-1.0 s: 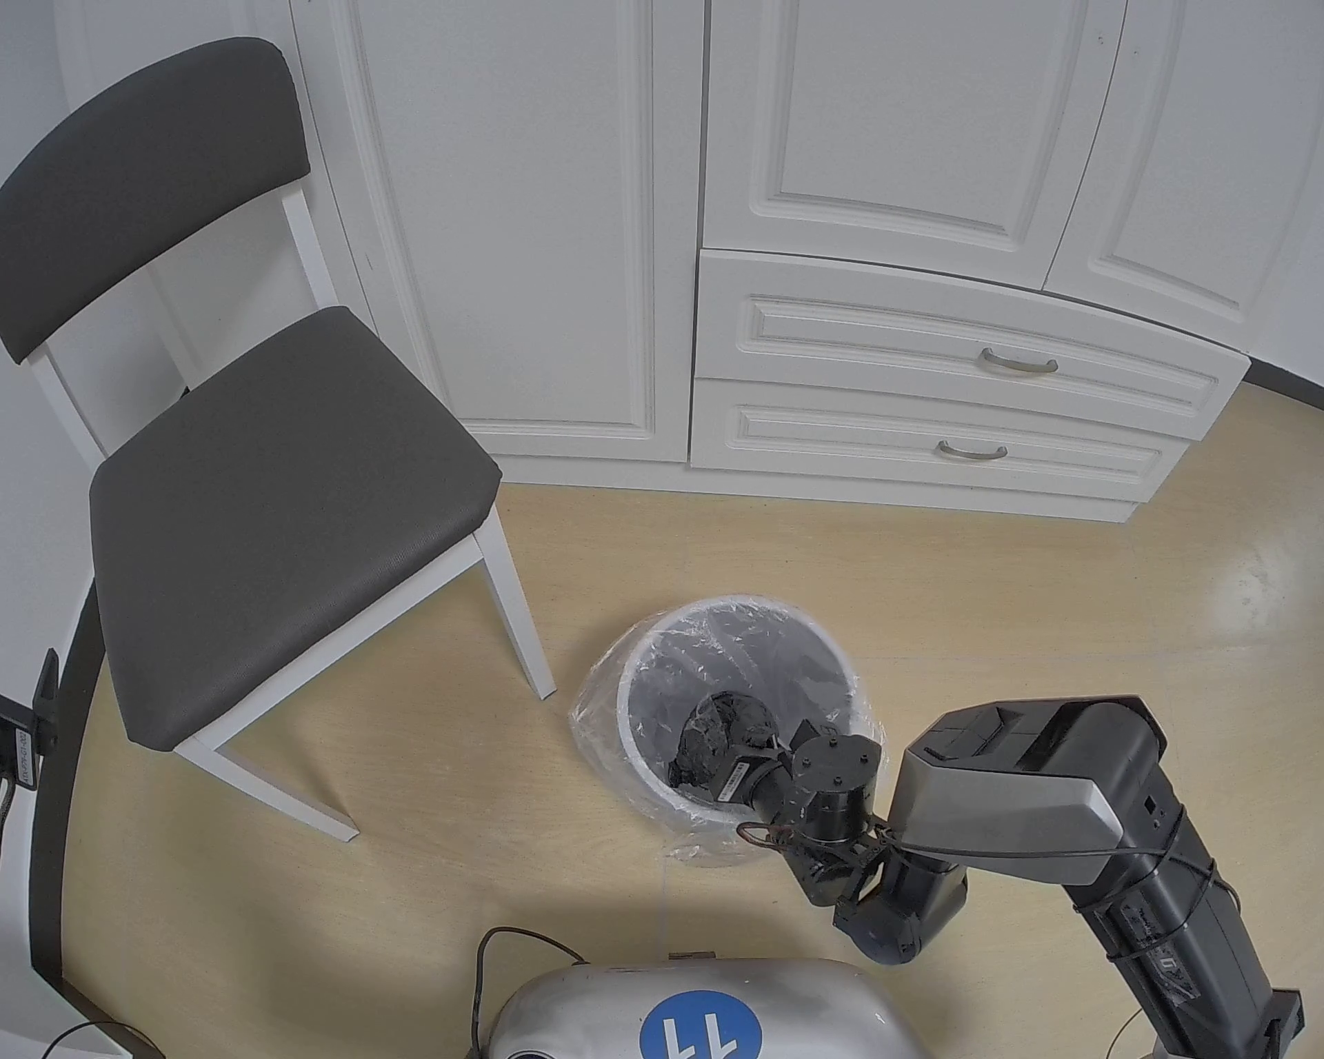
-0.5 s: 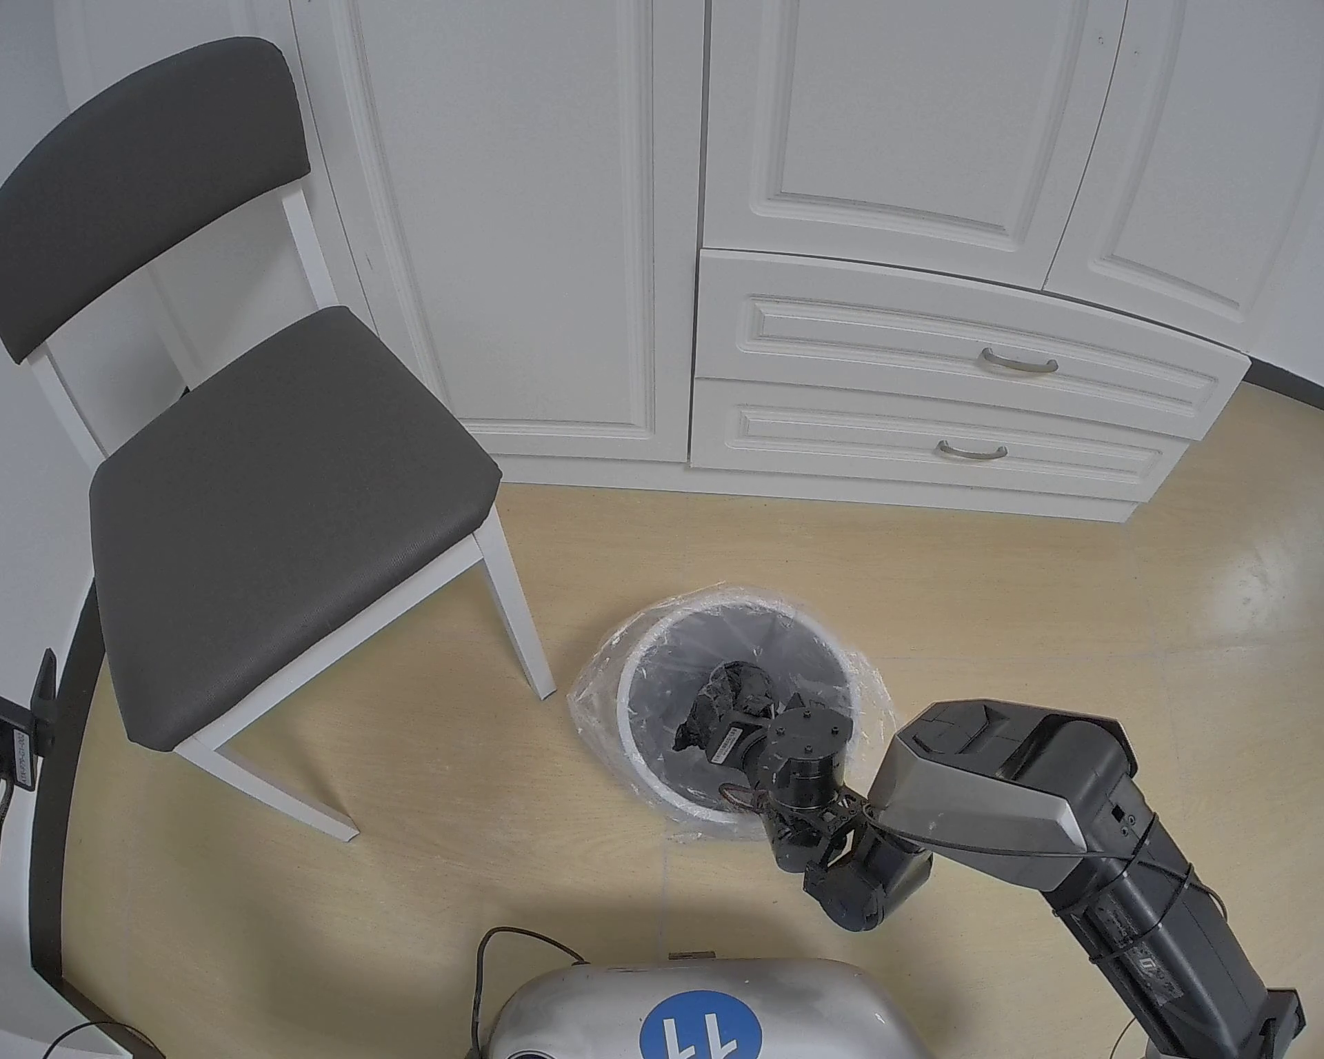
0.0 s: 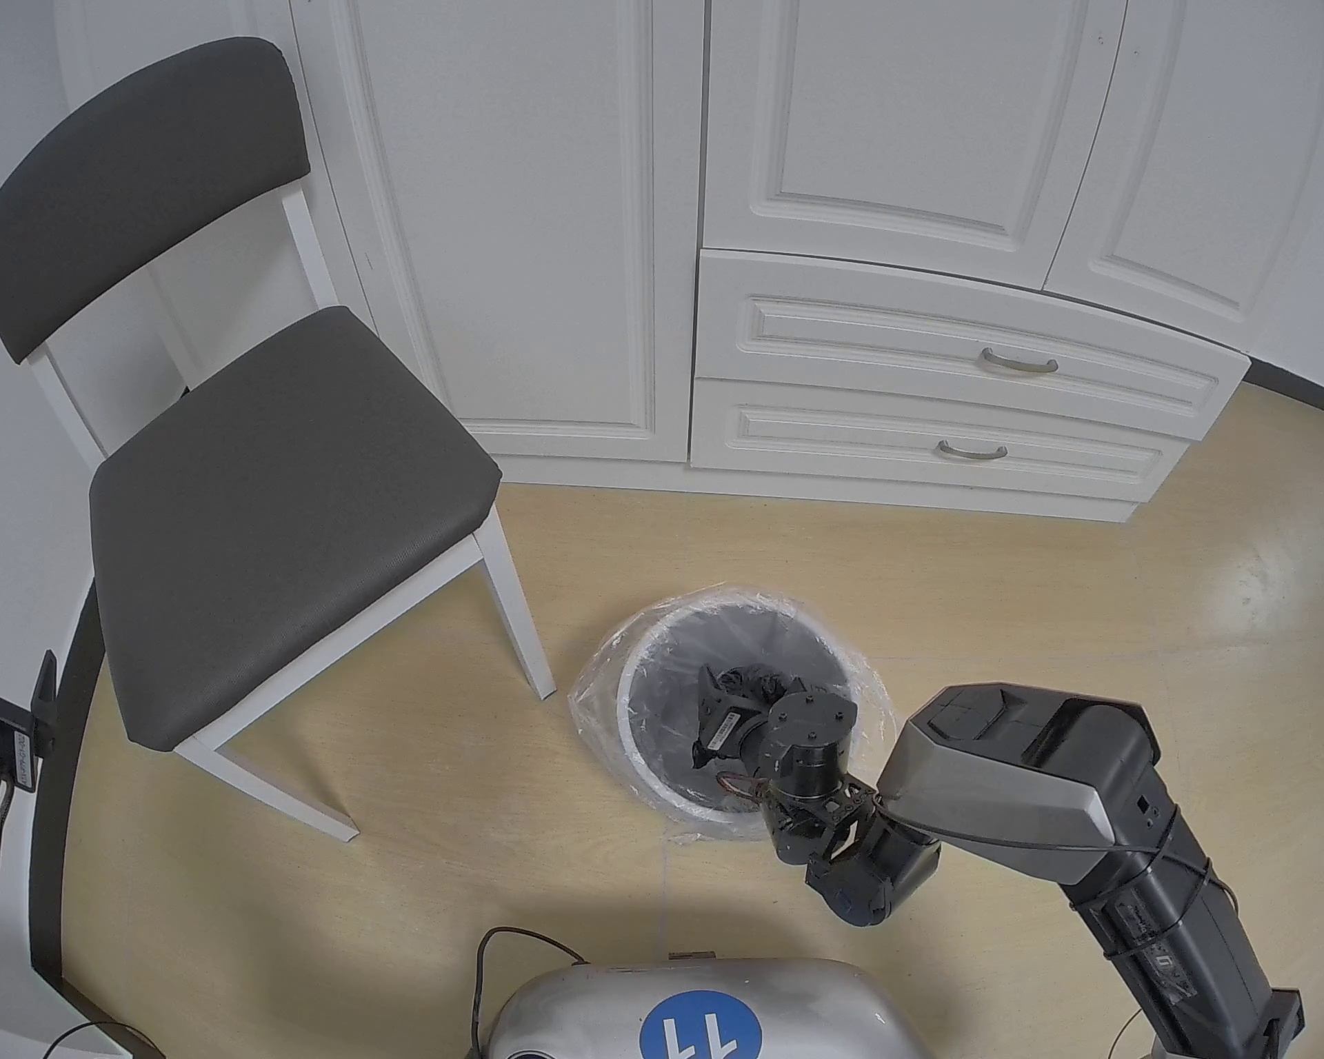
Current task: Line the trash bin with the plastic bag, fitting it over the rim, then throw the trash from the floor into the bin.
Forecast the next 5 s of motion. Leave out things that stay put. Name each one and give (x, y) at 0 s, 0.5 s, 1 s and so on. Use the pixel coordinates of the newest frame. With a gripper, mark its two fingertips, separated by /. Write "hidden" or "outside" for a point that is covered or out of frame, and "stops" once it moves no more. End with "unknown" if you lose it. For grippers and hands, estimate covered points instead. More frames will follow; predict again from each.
crumpled black trash: (732, 718) (691, 759) stops
robot's left gripper: outside/(46, 657) outside/(60, 668) (65, 644)/(175, 733) (137, 671)/(249, 766) (176, 690)/(289, 782) (184, 643)/(301, 713) (198, 710)/(317, 766) (246, 760)/(363, 816) (177, 667)/(301, 703) (67, 584)/(178, 593) outside/(44, 593)
robot's right gripper: (709, 668)/(781, 687) (692, 602)/(784, 631) (740, 565)/(842, 582) (784, 606)/(891, 605) (841, 662)/(948, 642) (908, 682)/(1007, 649) (941, 681)/(1039, 646) (911, 700)/(1006, 665) (965, 590)/(1062, 578) (1136, 525)/(1225, 540) (1303, 584)/outside

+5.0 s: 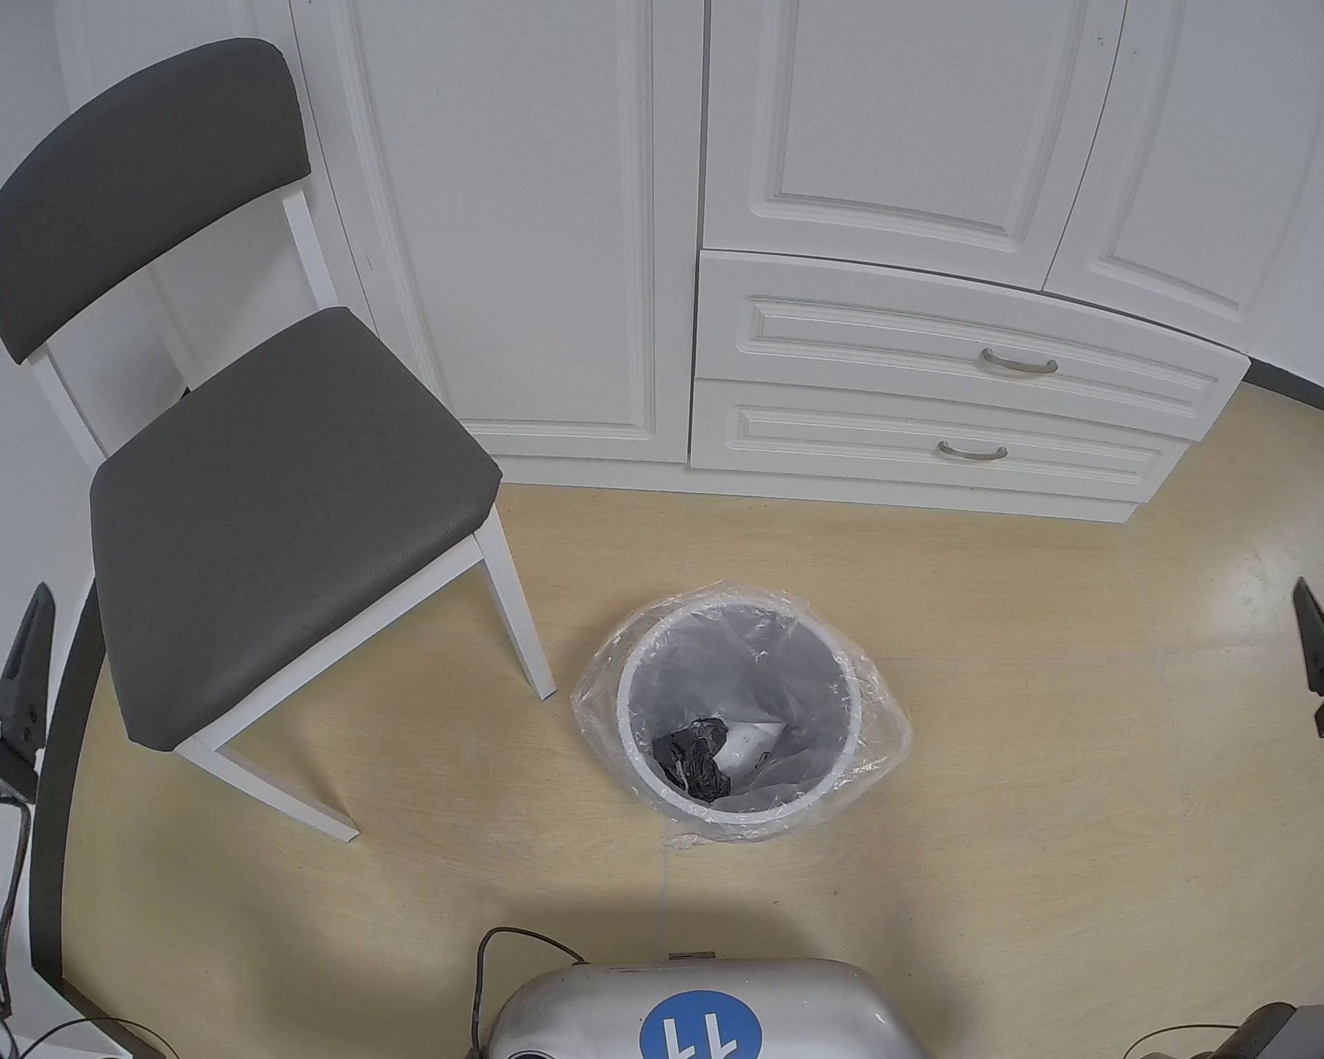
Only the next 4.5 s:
robot's left gripper: outside/(44, 593) outside outside outside (10, 870)/(92, 889) (33, 878)/(119, 908) (60, 887)/(158, 940) stops
robot's right gripper: (1303, 584)/outside outside outside outside outside outside (1260, 873)/outside (1231, 903)/(1303, 853) stops

